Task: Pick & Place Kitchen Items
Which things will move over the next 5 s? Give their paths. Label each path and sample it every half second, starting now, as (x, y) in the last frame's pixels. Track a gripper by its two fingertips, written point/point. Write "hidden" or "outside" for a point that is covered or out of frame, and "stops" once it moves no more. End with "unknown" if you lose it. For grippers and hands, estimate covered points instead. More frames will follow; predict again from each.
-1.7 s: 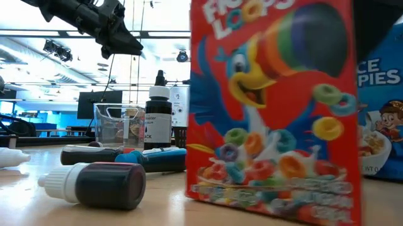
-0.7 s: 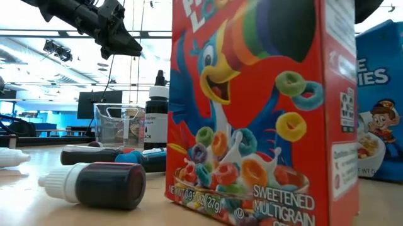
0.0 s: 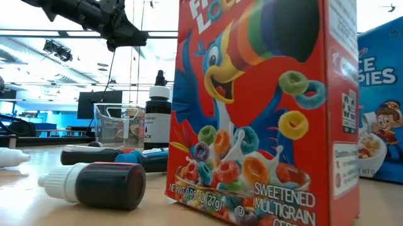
small green carton: hidden (175, 68) (174, 67) (174, 66) (174, 53) (173, 44) (177, 48) (185, 62) (181, 57) (184, 56) (186, 56)
robot's left gripper: (146, 44)/(147, 40) (148, 31)/(145, 28) (158, 56)/(153, 52) (169, 63)/(163, 55) (172, 60)/(166, 52) (176, 51)/(169, 43) (174, 56)/(168, 48) (164, 45)/(160, 36) (170, 48)/(168, 35) (178, 48)/(179, 36) (177, 52)/(180, 40)
robot's right gripper: (222, 24)/(227, 35) (173, 41)/(181, 45) (166, 45)/(171, 46) (164, 44)/(168, 45) (160, 37)/(164, 40) (157, 32)/(161, 36) (161, 41)/(166, 44) (174, 60)/(178, 61) (166, 52)/(171, 51) (171, 57)/(175, 52) (175, 57)/(178, 50)

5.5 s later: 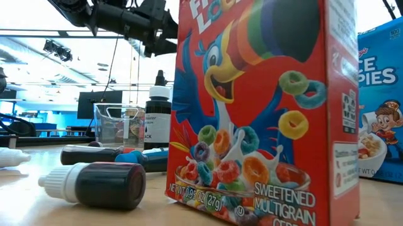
small green carton: hidden hidden hidden hidden (178, 67) (150, 71) (126, 91) (121, 118) (125, 130) (124, 131) (119, 130)
robot's left gripper: (184, 49)/(191, 37) (184, 45)/(191, 34) (184, 45)/(190, 37) (184, 47)/(189, 40) (174, 53)/(182, 50) (143, 57)/(150, 57) (116, 74)/(123, 73) (118, 105)/(124, 104) (120, 120)/(127, 120) (120, 115)/(125, 119) (121, 111)/(128, 116)
robot's right gripper: (188, 51)/(188, 39) (180, 45)/(182, 33) (183, 47)/(185, 36) (179, 49)/(184, 38) (178, 49)/(186, 40) (173, 50)/(182, 45) (167, 52)/(175, 51) stops

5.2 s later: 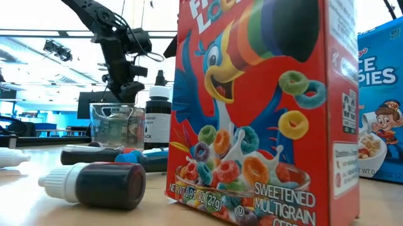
robot's left gripper: (125, 105)/(132, 110) (129, 67)/(137, 67) (135, 60)/(140, 54) (135, 63)/(140, 57) (138, 58)/(144, 50) (142, 51)/(148, 41) (142, 51)/(148, 40) (144, 44)/(150, 33) stops
robot's right gripper: (166, 51)/(172, 51) (156, 33)/(164, 33) (178, 7)/(187, 16) outside outside outside outside outside outside outside outside

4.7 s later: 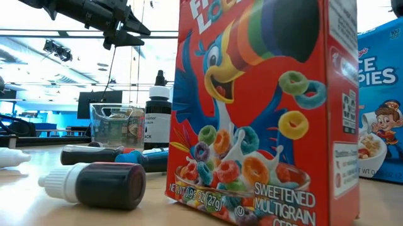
robot's right gripper: outside outside outside outside outside outside outside outside outside outside (342, 54)/(308, 76)

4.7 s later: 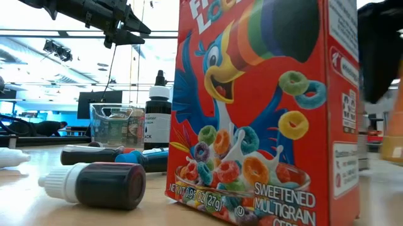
small yellow carton: hidden hidden hidden hidden hidden hidden (188, 70) (182, 69) (178, 66) (175, 61) (173, 57)
robot's left gripper: (144, 42)/(150, 32) (144, 42)/(150, 33) (144, 42)/(150, 33) (144, 42)/(150, 33) (144, 42)/(150, 33) (146, 33)/(152, 23) (149, 40)/(149, 33) (165, 66)/(161, 64) (180, 63)/(176, 64) (182, 58)/(180, 58) (182, 58)/(181, 58)
robot's right gripper: outside/(375, 88) (275, 40)/(257, 62) (198, 22)/(195, 35) (179, 33)/(181, 35) (179, 49)/(183, 48) (178, 51)/(181, 51) (176, 49)/(180, 49) (168, 49)/(172, 48) (159, 36)/(164, 36) (154, 28)/(160, 29) (157, 17)/(163, 15)

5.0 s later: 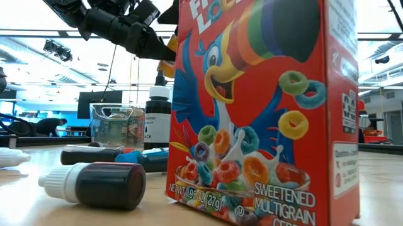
small yellow carton: (173, 57) (177, 48) (179, 41) (180, 30) (181, 22) (181, 21) (182, 10) (183, 7) hidden hidden hidden
robot's left gripper: (182, 58)/(181, 58) (185, 50)/(185, 48) (187, 42)/(187, 40) (189, 36)/(187, 30) (190, 24)/(188, 16) (190, 23)/(188, 15) (190, 1)/outside (191, 1)/outside (191, 6)/outside (189, 32)/(190, 25) (181, 48)/(185, 44)
robot's right gripper: (157, 17)/(163, 15) (205, 22)/(213, 19) (194, 38)/(202, 39) (200, 4)/(204, 12) (200, 4)/(207, 11) outside outside/(201, 10) (171, 9)/(177, 20) (171, 11)/(174, 17) (173, 37)/(178, 40) (192, 82)/(197, 77)

